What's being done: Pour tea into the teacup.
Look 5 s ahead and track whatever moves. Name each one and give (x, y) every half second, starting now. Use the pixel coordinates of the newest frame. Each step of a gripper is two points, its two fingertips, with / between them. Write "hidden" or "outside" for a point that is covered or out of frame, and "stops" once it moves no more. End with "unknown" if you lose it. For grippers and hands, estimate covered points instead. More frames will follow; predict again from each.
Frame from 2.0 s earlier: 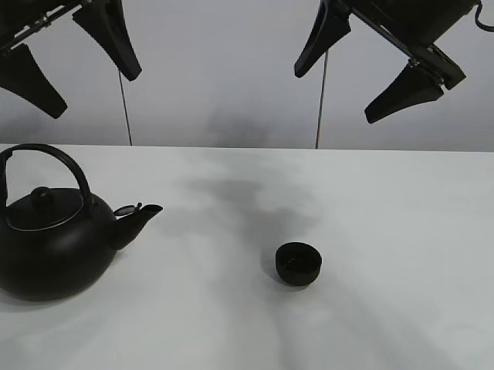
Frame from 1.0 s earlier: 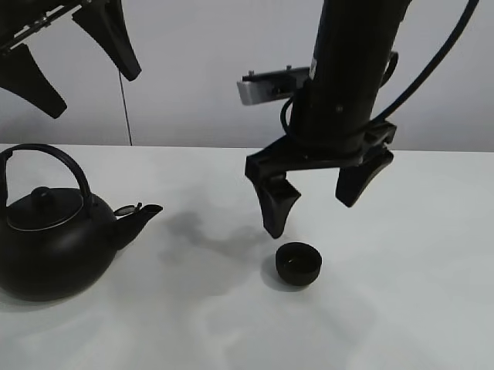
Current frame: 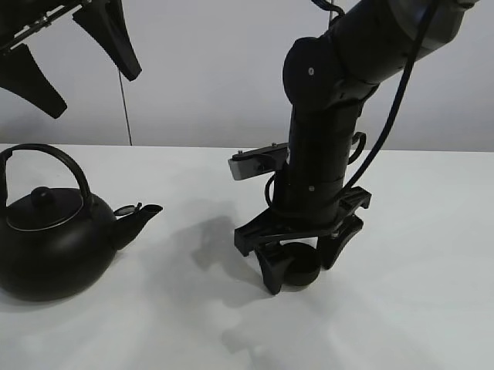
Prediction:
black teacup: (298, 264) (267, 260) (237, 256) (213, 263) stops
left gripper: (59, 116)/(134, 79) (59, 116)/(134, 79) (59, 116)/(134, 79) (59, 116)/(134, 79) (59, 116)/(134, 79) (61, 114)/(134, 77) (63, 112)/(136, 75) (64, 109)/(137, 74) (65, 109)/(137, 73) (65, 109)/(137, 73) (66, 90)/(137, 59)
right gripper: (275, 293)/(326, 268) (246, 288)/(292, 265) (217, 284)/(258, 261) (194, 287)/(236, 263) (181, 273)/(240, 242) outside outside outside outside outside outside

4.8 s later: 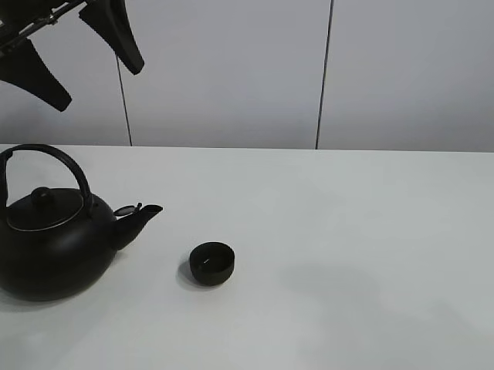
left gripper: (65, 109)/(137, 73) (68, 69)/(137, 43) (66, 57)/(92, 37) (61, 76)/(19, 58) outside (2, 205)/(20, 178) (5, 198)/(21, 171) (12, 204)/(26, 177) (27, 209)/(33, 183) (18, 207)/(12, 178) (17, 208)/(12, 178)

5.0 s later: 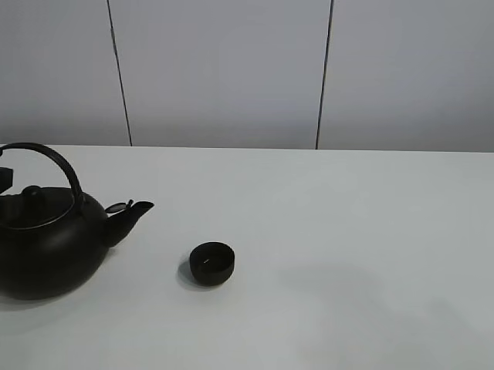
black teapot: (51, 231) (66, 222) (86, 216) (106, 210) (108, 213) (107, 216) (108, 215) (109, 214) (113, 215) (117, 217) (120, 206)
left gripper: (17, 208)/(12, 178) (34, 196)/(33, 165) (55, 190)/(57, 159) (77, 184)/(82, 152) (80, 187)/(88, 153) (81, 191)/(92, 154) (84, 192)/(96, 152) (87, 190)/(100, 149) (91, 194)/(106, 151) (94, 198)/(111, 153) (96, 187)/(113, 143)

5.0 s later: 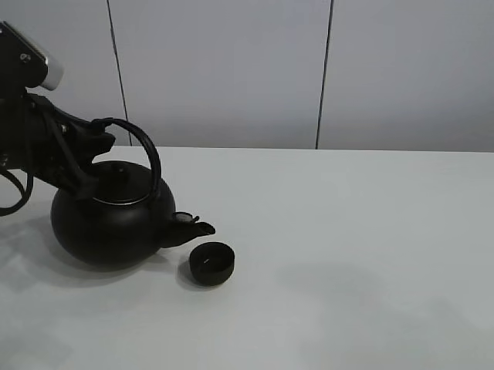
black teapot: (120, 206) (128, 204) (127, 205) (125, 206) (123, 207) (123, 205) (118, 197) (111, 210) (108, 215) stops
left gripper: (96, 187)/(113, 143) (106, 186)/(125, 141) (105, 187)/(124, 142) (104, 189)/(123, 143) (103, 190)/(123, 143) (102, 187)/(119, 143) (96, 171)/(99, 140) (91, 182)/(86, 155) (90, 187)/(85, 159) (97, 182)/(60, 160) (91, 157)/(41, 143)

